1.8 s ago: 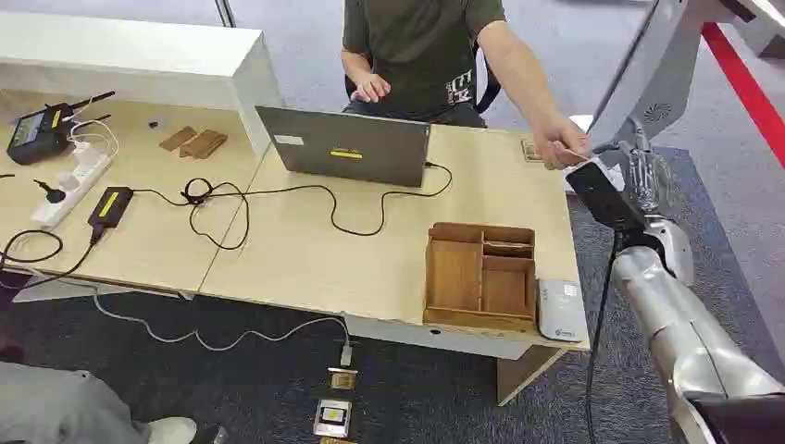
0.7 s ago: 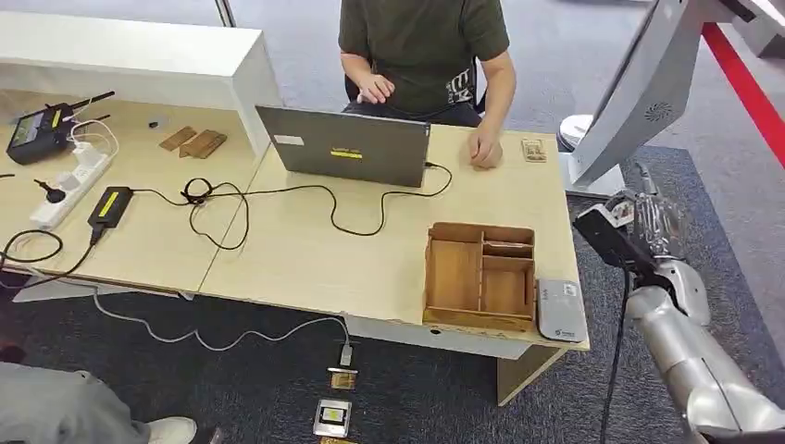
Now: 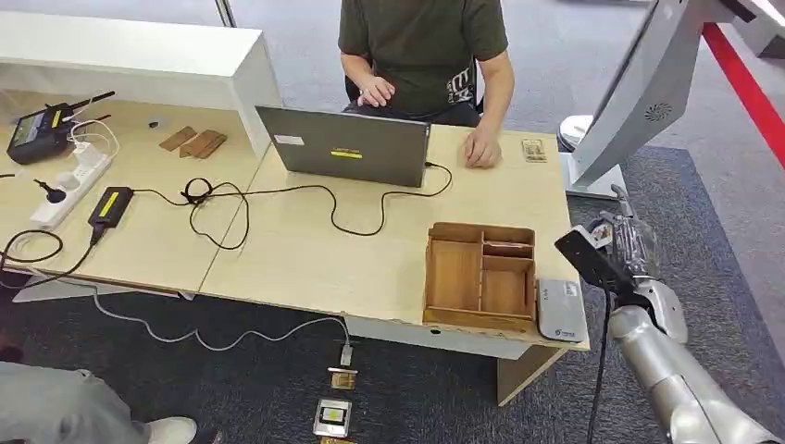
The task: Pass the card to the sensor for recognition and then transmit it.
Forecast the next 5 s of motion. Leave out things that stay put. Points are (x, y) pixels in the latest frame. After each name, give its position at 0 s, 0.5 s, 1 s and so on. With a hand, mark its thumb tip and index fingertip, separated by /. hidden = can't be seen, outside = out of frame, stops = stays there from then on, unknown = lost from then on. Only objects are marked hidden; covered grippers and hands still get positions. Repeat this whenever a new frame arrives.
white ID card: (600, 237) (605, 242) (601, 264) (591, 274) (585, 283) (584, 292) (583, 295) (589, 275) (599, 197) (516, 172) (498, 166)
robot hand: (604, 240)/(595, 223) (608, 244)/(600, 228) (605, 267)/(596, 251) (595, 277)/(586, 261) (588, 286)/(580, 270) (586, 294)/(580, 279) (586, 298)/(579, 282) (591, 279)/(584, 263) (601, 201)/(591, 184) (513, 174)/(499, 157) (502, 168)/(493, 157)
human hand on the right: (467, 151)/(467, 164) (466, 151)/(467, 164) (466, 151)/(466, 164) (466, 151)/(467, 164) (466, 151)/(467, 164) (466, 151)/(466, 165) (466, 152)/(466, 166) (466, 152)/(466, 166) (466, 152)/(466, 166) (472, 115)/(482, 128) (461, 161)/(473, 163)

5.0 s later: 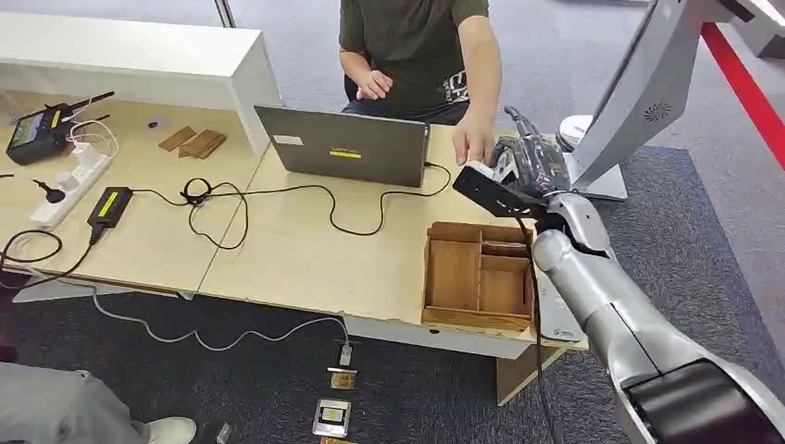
white ID card: (498, 166) (501, 157) hidden hidden (471, 147) stops
robot hand: (502, 168)/(493, 157) (506, 161)/(499, 150) (496, 171)/(494, 132) (484, 190)/(488, 119) (503, 200)/(511, 150) (537, 207)/(546, 164) (545, 231)/(547, 183) (519, 281)/(518, 222) (500, 292)/(510, 212) (491, 291)/(496, 210) (485, 287)/(484, 209)
human hand on the left: (390, 81)/(386, 92) (391, 82)/(386, 94) (392, 83)/(387, 95) (394, 84)/(389, 97) (394, 90)/(389, 103) (394, 98)/(389, 110) (396, 99)/(391, 112) (395, 94)/(391, 107) (396, 99)/(391, 111) (396, 102)/(389, 115) (395, 105)/(386, 118)
human hand on the right: (461, 161)/(473, 163) (476, 150)/(488, 158) (480, 134)/(488, 145) (476, 121)/(480, 132) (470, 133)/(480, 141) (465, 139)/(481, 146) (460, 141)/(467, 159) stops

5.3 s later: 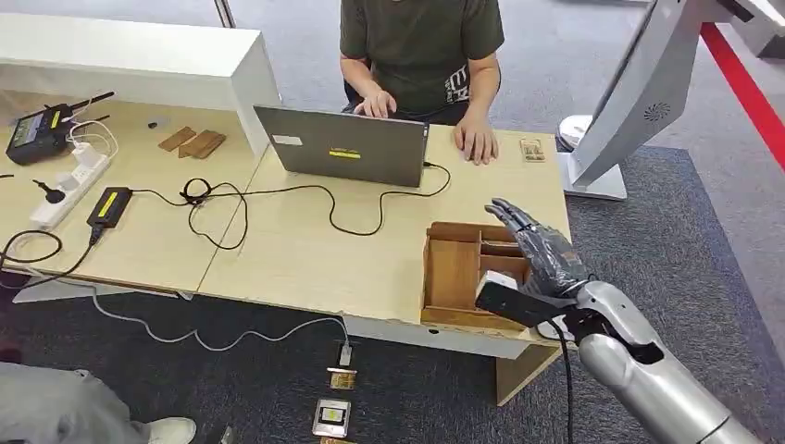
robot hand: (486, 283)/(487, 207) (482, 270)/(483, 197) (478, 264)/(482, 199) (480, 263)/(487, 198) (482, 262)/(491, 198) (483, 262)/(493, 200) (484, 263)/(493, 203) (481, 263)/(489, 203) (477, 263)/(485, 204) stops
human hand on the left: (395, 105)/(386, 118) (399, 60)/(397, 70) (404, 4)/(406, 10) (395, 3)/(398, 11) (391, 2)/(395, 10) (400, 1)/(402, 6) (401, 0)/(397, 0) (407, 0)/(405, 1) (412, 0)/(413, 2) (417, 0)/(420, 2) outside

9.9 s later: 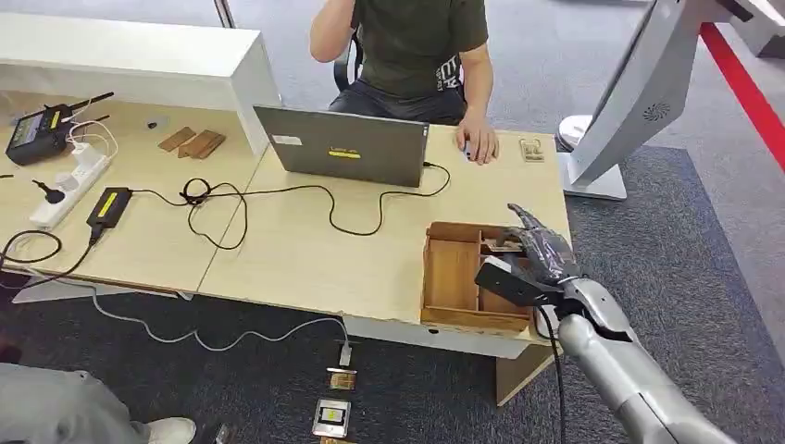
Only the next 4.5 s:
tan card: (505, 245) (505, 245) (507, 223) (509, 194) (512, 172) (520, 174) (523, 172) (515, 159) (503, 144) (494, 131)
robot hand: (502, 254)/(500, 238) (507, 253)/(506, 239) (509, 229)/(504, 218) (511, 200)/(501, 192) (514, 177)/(501, 172) (523, 177)/(511, 173) (522, 183)/(517, 165) (577, 181)/(591, 150) (646, 177)/(683, 134) (702, 173)/(757, 121)
human hand on the right: (461, 147)/(472, 159) (461, 147)/(472, 159) (463, 138)/(475, 150) (465, 127)/(479, 137) (473, 122)/(486, 133) (499, 146)/(508, 161) (510, 158)/(522, 164) (506, 151)/(518, 154) (499, 140)/(511, 144) (493, 131)/(505, 135)

